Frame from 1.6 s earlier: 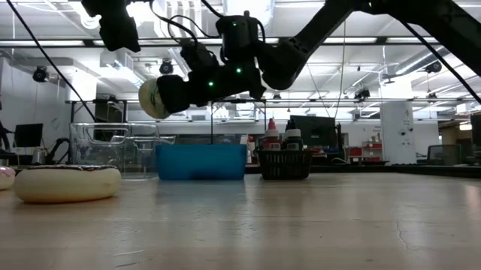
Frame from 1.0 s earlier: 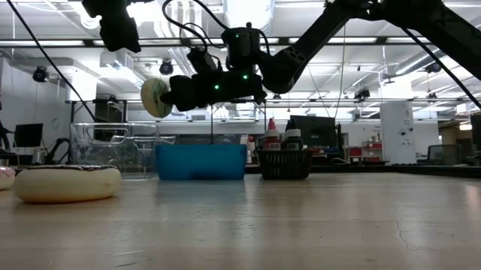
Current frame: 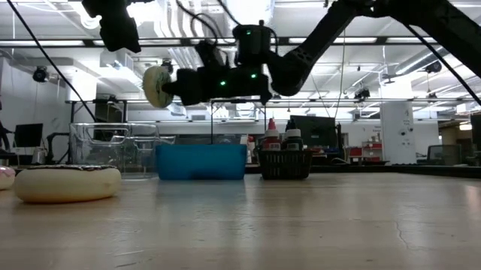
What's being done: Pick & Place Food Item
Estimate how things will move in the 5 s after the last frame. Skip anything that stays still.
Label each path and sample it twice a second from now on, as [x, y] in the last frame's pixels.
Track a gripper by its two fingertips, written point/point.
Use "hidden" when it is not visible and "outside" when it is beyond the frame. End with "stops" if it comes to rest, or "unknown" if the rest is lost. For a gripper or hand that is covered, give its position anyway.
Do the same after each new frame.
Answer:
green-iced donut: [158, 86] [144, 90] [133, 95] [132, 108] [130, 118] [130, 119] [130, 119] [129, 120] [130, 122] [125, 146] [121, 170]
robot's right gripper: [163, 88]/[166, 88] [160, 86]/[163, 86] [140, 100]/[143, 99] [136, 113]/[140, 113] [137, 116]/[141, 116] [136, 117]/[144, 117] [135, 117]/[145, 116] [134, 115]/[146, 115] [135, 115]/[148, 116] [137, 115]/[150, 115] [135, 109]/[148, 107]

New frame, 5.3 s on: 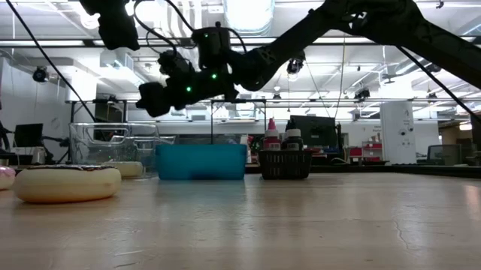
robot's left gripper: [139, 52]/[135, 39] [139, 52]/[135, 40] [139, 52]/[136, 39] [140, 52]/[136, 39] [140, 52]/[136, 39] [141, 54]/[137, 41] [141, 54]/[137, 42] [141, 54]/[137, 42] [144, 55]/[140, 43] [155, 67]/[157, 55] [123, 83]/[124, 55]
robot's right gripper: [137, 102]/[149, 99] [153, 94]/[163, 92] [182, 86]/[191, 87] [218, 80]/[225, 83] [271, 77]/[273, 81] [299, 52]/[296, 59] [303, 41]/[299, 52] stops

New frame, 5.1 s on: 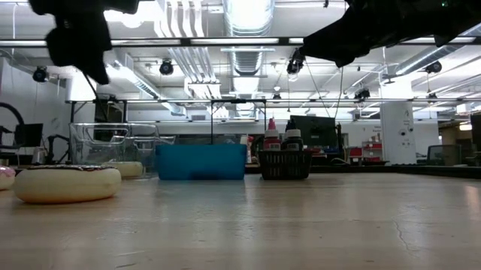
chocolate-iced donut: [68, 184] [68, 184] [68, 184] [68, 184] [68, 183] [67, 182] [67, 181] [68, 180] [73, 163] [86, 122] [98, 91]
robot's left gripper: [111, 83]/[111, 50] [63, 122]/[48, 91] [87, 154]/[78, 133] [80, 180]/[79, 174] [75, 195]/[74, 195] [74, 196]/[72, 197] [77, 190]/[76, 189] [78, 189]/[76, 188] [81, 188]/[81, 187] [81, 173]/[81, 172] [110, 74]/[115, 65]

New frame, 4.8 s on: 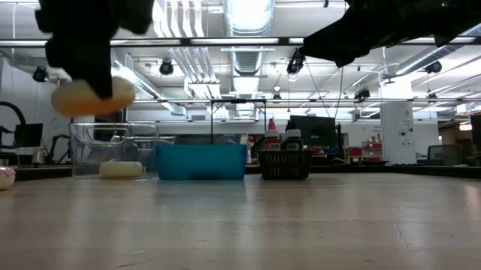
chocolate-iced donut: [93, 97] [105, 83] [119, 82] [129, 103] [130, 120] [129, 130] [135, 149] stops
robot's left gripper: [105, 110]/[108, 104] [108, 66]/[114, 60] [127, 88]/[133, 86] [132, 109]/[138, 109] [136, 120]/[142, 121] [130, 129]/[138, 129] [128, 128]/[139, 128] [119, 101]/[133, 95] [82, 87]/[97, 78] [27, 110]/[43, 109] outside

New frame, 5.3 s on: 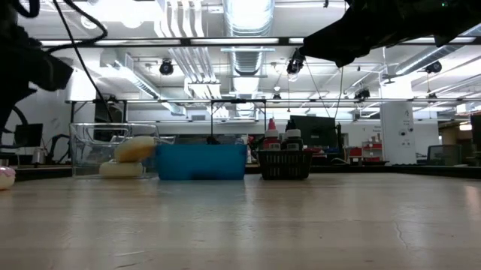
pink-iced donut: [1, 178] [1, 178] [1, 178] [1, 178] [2, 177] [3, 166] [4, 155] [17, 109] [76, 93] [110, 98] [127, 117]
robot's left gripper: outside outside outside outside outside outside outside [3, 112]/[12, 109] [75, 78]/[83, 76] [122, 95]/[128, 94] [127, 115]/[133, 114]

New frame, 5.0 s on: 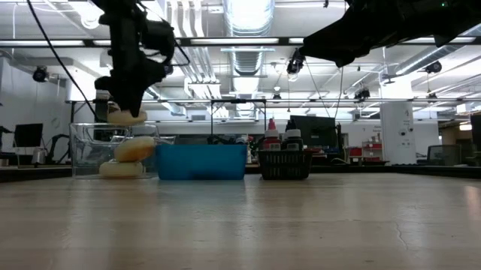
pink-iced donut: [127, 117] [135, 134] [144, 149] [146, 156] [148, 163] [149, 167] stops
robot's left gripper: [127, 115]/[133, 114] [136, 133]/[141, 133] [135, 131]/[145, 130] [134, 127]/[149, 125] [143, 95]/[153, 87] [152, 61]/[155, 57] [171, 30]/[171, 30] [182, 21]/[182, 20] [143, 21]/[143, 21] [116, 28]/[116, 28] [105, 38]/[105, 38]

